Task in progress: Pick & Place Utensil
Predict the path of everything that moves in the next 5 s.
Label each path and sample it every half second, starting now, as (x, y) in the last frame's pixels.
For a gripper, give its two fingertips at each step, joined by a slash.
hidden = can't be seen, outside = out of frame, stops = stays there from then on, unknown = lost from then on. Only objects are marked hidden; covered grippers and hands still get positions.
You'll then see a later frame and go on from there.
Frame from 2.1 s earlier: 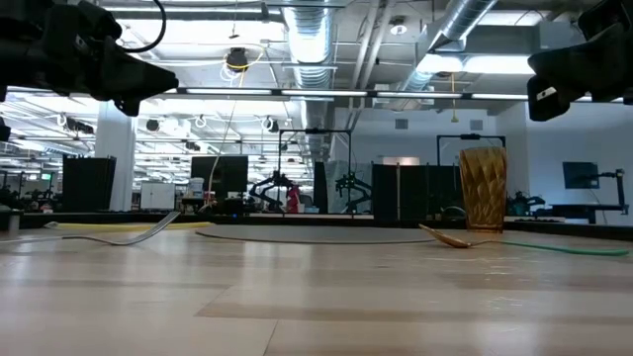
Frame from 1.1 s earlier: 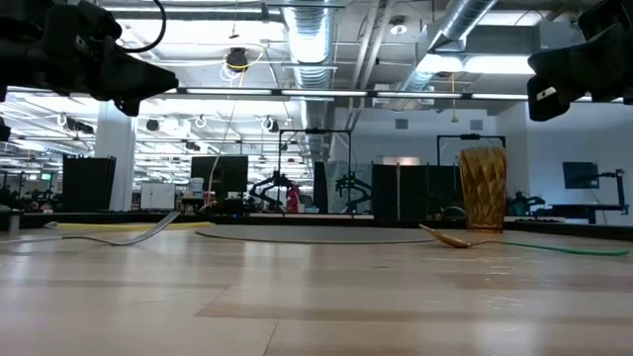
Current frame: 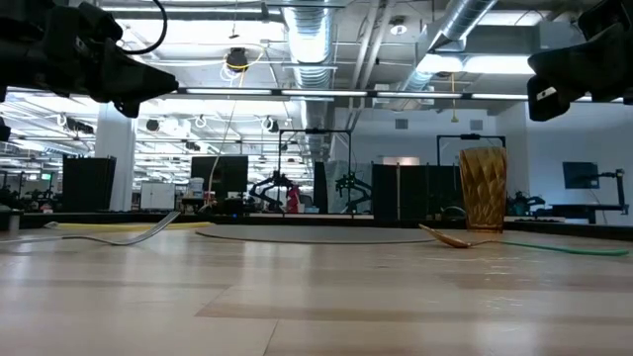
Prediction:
robot's left gripper: (177, 86)/(174, 82) (178, 80)/(175, 76) (179, 74)/(177, 69) (179, 54)/(177, 49) (184, 42)/(181, 35) (189, 33)/(186, 26) (211, 11)/(210, 6) (230, 17)/(229, 14) stops
robot's right gripper: (532, 63)/(532, 63) (532, 63)/(532, 63) (532, 63)/(532, 63) (532, 63)/(532, 63) (531, 59)/(530, 59) outside outside (553, 24)/(532, 43) outside outside outside

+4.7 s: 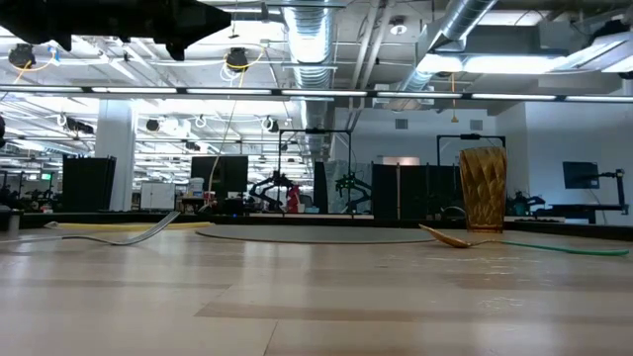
white bowl: hidden hidden hidden hidden (560, 64) (405, 108) (339, 171) (334, 204) stops
robot's left gripper: (230, 20)/(230, 17) (230, 20)/(230, 17) (230, 20)/(230, 17) (230, 20)/(230, 17) (230, 15)/(230, 12) (229, 12)/(229, 9) (229, 15)/(230, 12) (230, 15)/(230, 12) (230, 18)/(230, 15) (230, 17)/(230, 15) (231, 44)/(232, 41)
robot's right gripper: outside outside outside outside (482, 52)/(481, 53) (383, 90)/(384, 90) (343, 185)/(343, 185) (342, 201)/(343, 202) (340, 178)/(342, 181) (363, 92)/(364, 96) (408, 86)/(407, 89)

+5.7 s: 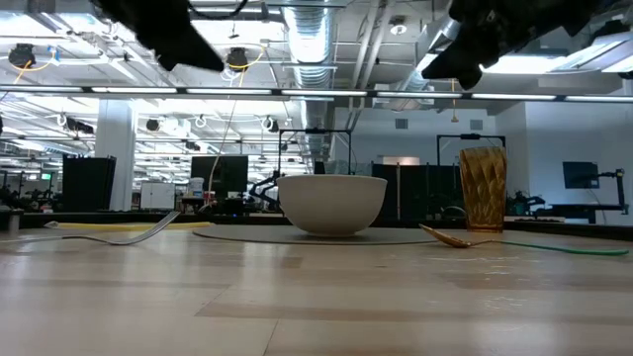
fork with red handle: (77, 236) (77, 236) (77, 236) (114, 203) (152, 169) (190, 151) (231, 156) (271, 161) (282, 156) (295, 154) (307, 155)
robot's left gripper: (222, 70)/(222, 67) (115, 135)/(109, 125) (30, 233)/(22, 229) (43, 248)/(36, 243) (61, 246)/(60, 245) (249, 97)/(249, 96) (286, 132)/(286, 132) (266, 166)/(266, 165) (279, 156)/(279, 155) (288, 155)/(288, 154) (300, 152)/(300, 151)
robot's right gripper: (423, 72)/(422, 74) (417, 70)/(416, 71) (415, 68)/(415, 68) (415, 67)/(415, 68) (415, 66)/(414, 67) (411, 59)/(411, 60) (410, 57)/(410, 58) (379, 73)/(379, 73) (340, 117)/(340, 117) (327, 153)/(327, 153) (338, 164)/(338, 164)

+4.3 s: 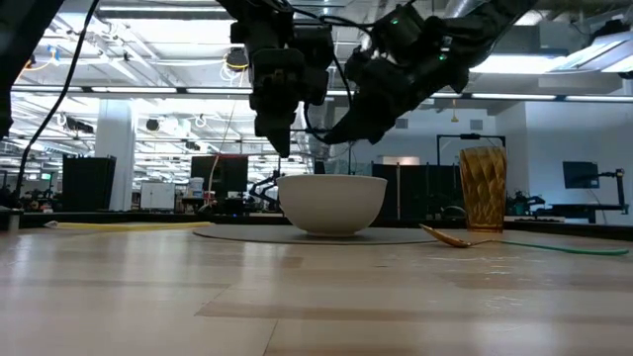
fork with red handle: (286, 153) (308, 154) (306, 155) (290, 168) (307, 166) (298, 177) (294, 182) (294, 185) stops
robot's left gripper: (284, 155)/(284, 155) (299, 152)/(299, 152) (301, 152)/(301, 151) (285, 168)/(285, 168) (310, 159)/(310, 159) (295, 177)/(295, 177) (298, 177)/(299, 175) (310, 157)/(311, 153) (283, 73)/(282, 69) (236, 38)/(235, 34) (235, 52)/(233, 47)
robot's right gripper: (325, 141)/(325, 141) (336, 163)/(336, 163) (337, 164)/(337, 164) (366, 115)/(366, 115) (379, 78)/(379, 78) (382, 94)/(382, 94) (382, 93)/(382, 93) (383, 93)/(383, 93) (403, 78)/(403, 78) (451, 72)/(451, 72) (467, 103)/(461, 114)

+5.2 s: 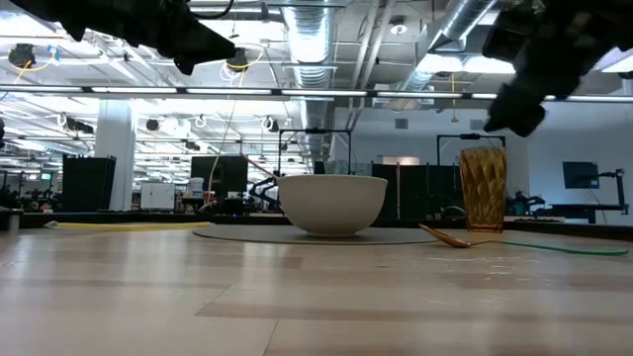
gold spoon with green handle: (524, 244) (524, 244) (524, 244) (475, 206) (414, 159) (376, 159) (365, 182) (361, 192) stops
robot's right gripper: (498, 113)/(489, 127) (533, 221)/(524, 223) (535, 258)/(528, 256) (510, 216)/(509, 216) (395, 118)/(394, 118) (373, 158)/(373, 158) (374, 180)/(372, 180) (370, 173)/(366, 173) (405, 104)/(406, 106) (470, 130)/(474, 131) (464, 160)/(468, 160)

